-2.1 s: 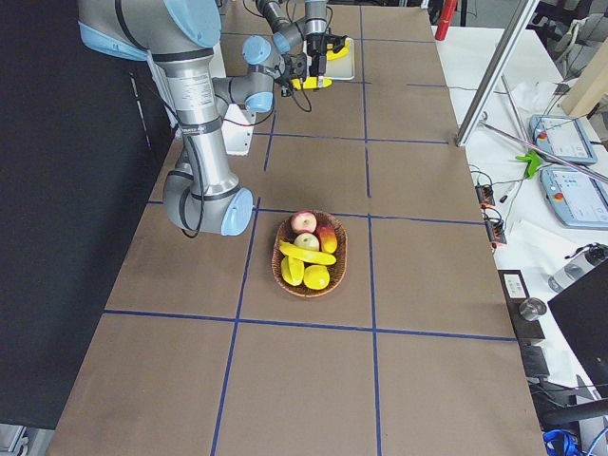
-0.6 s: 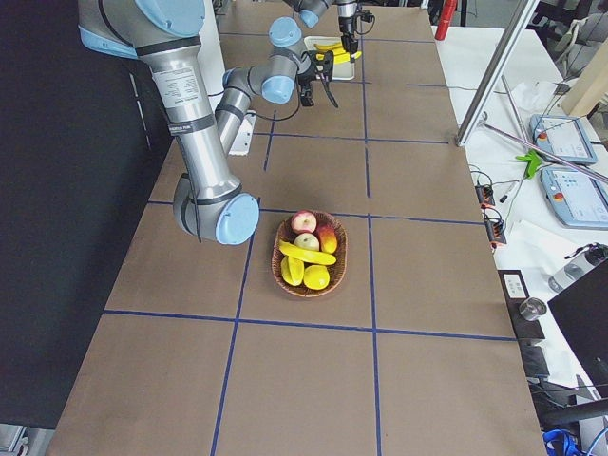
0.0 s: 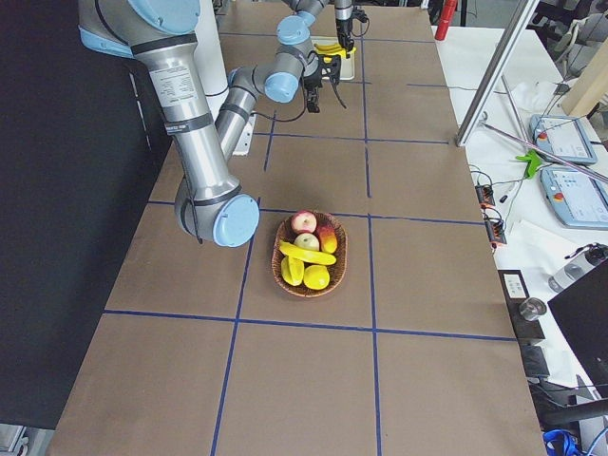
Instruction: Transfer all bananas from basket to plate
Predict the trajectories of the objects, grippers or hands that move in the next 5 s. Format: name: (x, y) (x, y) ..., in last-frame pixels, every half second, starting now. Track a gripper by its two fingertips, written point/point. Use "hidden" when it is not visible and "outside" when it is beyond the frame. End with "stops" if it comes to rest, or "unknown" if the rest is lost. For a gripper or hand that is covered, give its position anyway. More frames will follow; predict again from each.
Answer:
long yellow banana: (308, 255) (308, 255) (308, 255) (308, 255) (308, 255) (308, 255) (308, 255) (309, 254) (311, 252) (322, 227) (342, 182)
robot's right gripper: (320, 89)/(318, 112) (322, 93)/(320, 116) (324, 115)/(323, 137) (318, 160)/(318, 183) (303, 197)/(296, 223) (299, 223)/(288, 249) (299, 237)/(287, 262) (297, 237)/(285, 262) (293, 243)/(288, 256) (301, 236)/(296, 246) (323, 190)/(321, 201)

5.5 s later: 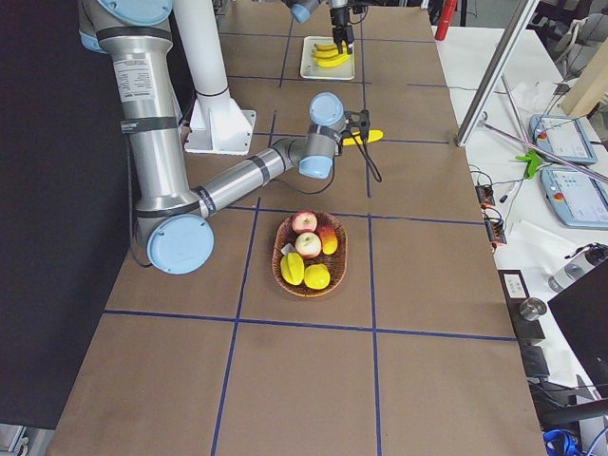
long yellow banana: (361, 138) (350, 112) (341, 93) (338, 88) (336, 86) (336, 85) (337, 84) (339, 82) (342, 72) (343, 63) (338, 66)
robot's left gripper: (342, 55)/(350, 55) (337, 64)/(349, 61) (332, 74)/(345, 71) (334, 82)/(348, 78) (335, 86)/(348, 82) (335, 91)/(347, 88) (340, 91)/(345, 90) (346, 88)/(350, 87) (349, 79)/(353, 80) (345, 67)/(348, 70) (339, 63)/(343, 67)
robot's right gripper: (340, 137)/(340, 147) (331, 105)/(332, 114) (322, 95)/(323, 104) (319, 90)/(321, 99) (317, 89)/(318, 98) (316, 89)/(318, 97) (315, 85)/(317, 98) (311, 74)/(314, 98) (320, 73)/(322, 98) (328, 78)/(330, 102) (330, 79)/(331, 104)

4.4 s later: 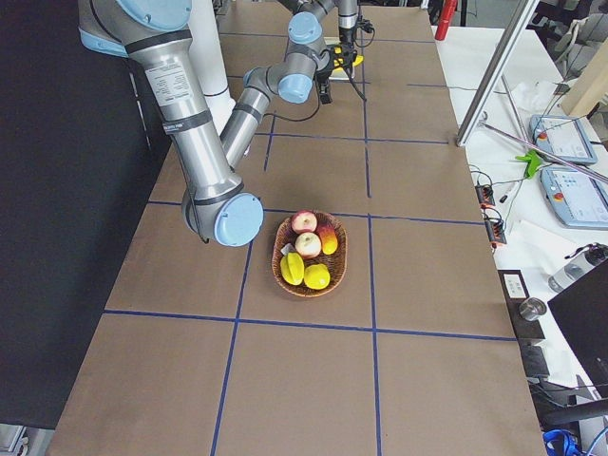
long yellow banana: (345, 62) (339, 65) (335, 67) hidden hidden (334, 69) stops
robot's left gripper: (348, 69)/(351, 71) (340, 64)/(342, 67) (338, 56)/(345, 65) (347, 40)/(353, 49) (359, 6)/(360, 16) outside outside outside stops
robot's right gripper: (327, 76)/(329, 101) (329, 79)/(331, 104) (332, 83)/(334, 107) (343, 115)/(349, 138) (357, 162)/(364, 187) (361, 216)/(370, 245) (362, 242)/(369, 272) (359, 253)/(364, 284) (348, 267)/(349, 299) (330, 286)/(329, 321) (329, 290)/(328, 325)

